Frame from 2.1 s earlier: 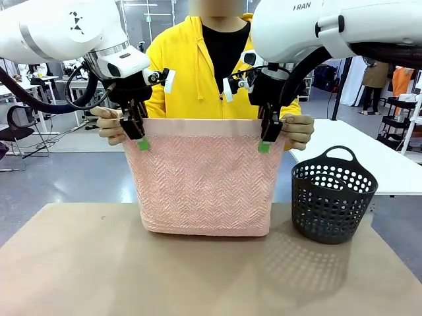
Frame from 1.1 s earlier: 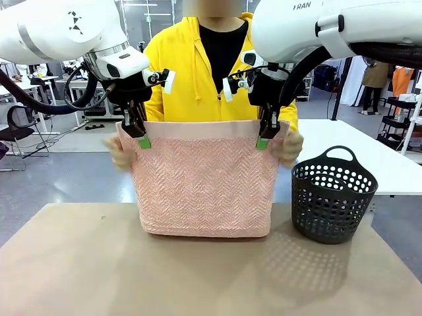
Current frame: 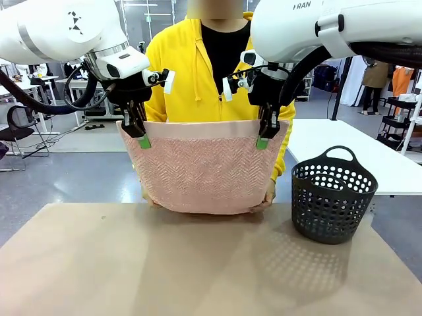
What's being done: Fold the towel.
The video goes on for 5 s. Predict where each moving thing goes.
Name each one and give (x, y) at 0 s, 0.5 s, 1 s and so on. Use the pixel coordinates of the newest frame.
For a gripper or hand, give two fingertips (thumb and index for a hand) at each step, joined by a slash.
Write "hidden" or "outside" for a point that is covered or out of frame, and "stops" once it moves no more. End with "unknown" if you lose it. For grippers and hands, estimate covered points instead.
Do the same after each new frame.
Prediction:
pink towel: (204, 165) (202, 157) (202, 158) (202, 158) (201, 158) (202, 158) (204, 157) (205, 156) (204, 175) (203, 199) (201, 223)
hand on the left: (152, 196)/(162, 206) (140, 122)/(132, 129) (135, 120)/(126, 126) (131, 119)/(126, 129) (127, 119)/(127, 132) (126, 119)/(128, 133) (126, 120)/(130, 132) (127, 120)/(132, 131) (132, 148)/(133, 158) (139, 182)/(133, 192) (146, 216)/(134, 226)
hand on the right: (262, 199)/(250, 211) (267, 124)/(274, 131) (269, 118)/(277, 126) (272, 118)/(278, 125) (275, 118)/(277, 126) (277, 119)/(276, 127) (279, 119)/(277, 128) (281, 120)/(277, 130) (274, 147)/(275, 158) (266, 180)/(272, 193) (258, 214)/(270, 228)
robot's left gripper: (147, 147)/(148, 146) (147, 147)/(148, 146) (147, 147)/(148, 146) (147, 147)/(148, 146) (147, 147)/(148, 146) (147, 146)/(148, 146) (145, 150)/(149, 139) (143, 141)/(146, 126) (135, 109)/(127, 93) (104, 104)/(82, 92) (87, 108)/(61, 96)
robot's right gripper: (260, 147)/(260, 148) (260, 147)/(260, 148) (260, 147)/(260, 147) (260, 147)/(260, 147) (260, 147)/(260, 147) (260, 147)/(260, 147) (259, 143)/(261, 150) (261, 129)/(264, 142) (280, 95)/(275, 110) (321, 87)/(299, 101) (328, 95)/(301, 108)

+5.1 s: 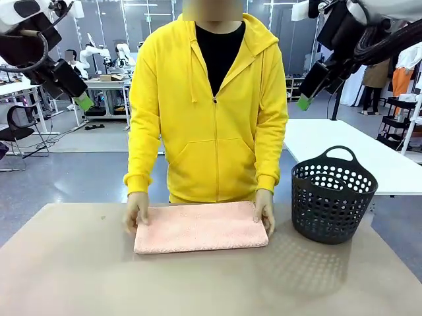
pink towel: (200, 228) (199, 225) (214, 218) (226, 214) (227, 215) (214, 241) (206, 268) stops
black perforated basket: (332, 197) (332, 197) (332, 197) (332, 197) (332, 197) (332, 197) (332, 197) (330, 190) (323, 172) (317, 154) (315, 140)
hand on the left: (147, 223)/(134, 233) (156, 219)/(138, 223) (202, 205)/(188, 202) (228, 201)/(216, 197) (220, 210)/(207, 208) (175, 194)/(170, 201) (157, 199)/(151, 206) (173, 203)/(166, 209) (193, 201)/(187, 207) (213, 200)/(207, 204) (229, 199)/(228, 203)
hand on the right: (256, 221)/(269, 235) (246, 209)/(258, 219) (245, 207)/(255, 214) (242, 205)/(253, 211) (235, 198)/(250, 206) (232, 226)/(245, 233) (232, 238)/(242, 245) (250, 211)/(254, 220) (270, 178)/(277, 186) (291, 144)/(299, 152) (296, 125)/(305, 132)

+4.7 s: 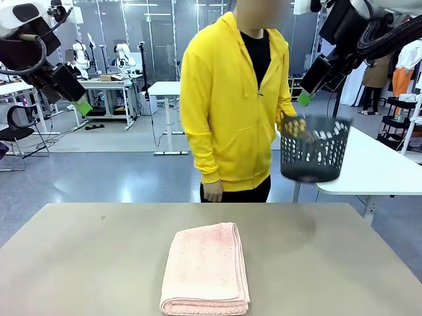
black perforated basket: (314, 147) (315, 135) (322, 128) (330, 127) stops
hand on the left: (221, 199)/(216, 203) (234, 199)/(237, 202) (253, 199)/(259, 203) (269, 197)/(274, 201) (270, 186)/(275, 189) (268, 181)/(274, 182) (269, 180)/(276, 182) (270, 180)/(277, 183) (270, 183)/(277, 185) (268, 188)/(275, 190) (266, 191)/(272, 193)
hand on the right: (299, 131)/(309, 139) (294, 120)/(302, 128) (298, 114)/(303, 124) (308, 113)/(309, 128) (310, 112)/(310, 126) (315, 112)/(309, 125) (304, 121)/(302, 129) (297, 126)/(298, 132) outside outside outside
robot's left gripper: (87, 112)/(60, 101) (85, 114)/(59, 104) (95, 134)/(70, 129) (113, 166)/(90, 168) (138, 197)/(118, 203) (154, 221)/(135, 231) (164, 236)/(147, 248) (174, 244)/(159, 258) (182, 245)/(169, 263) (185, 256)/(184, 258) (185, 256)/(184, 259)

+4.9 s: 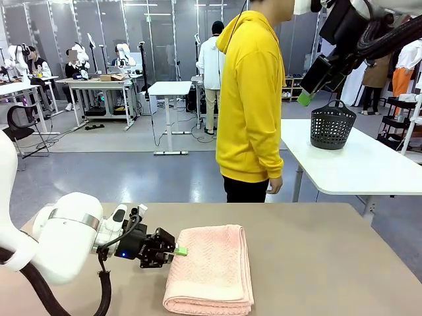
pink towel: (210, 271) (205, 270) (192, 267) (144, 261) (92, 262) (53, 261) (38, 260) (35, 262) stops
hand on the left: (267, 192)/(273, 194) (261, 191)/(267, 192) (257, 189)/(264, 190) (262, 182)/(269, 184) stops
robot's left gripper: (185, 257)/(185, 258) (185, 256)/(184, 258) (170, 249)/(168, 251) (124, 240)/(123, 242) (71, 242)/(69, 244) (28, 243)/(26, 244) (12, 241)/(8, 246) (9, 234)/outside (4, 232)/outside (12, 233)/outside (10, 233)/outside

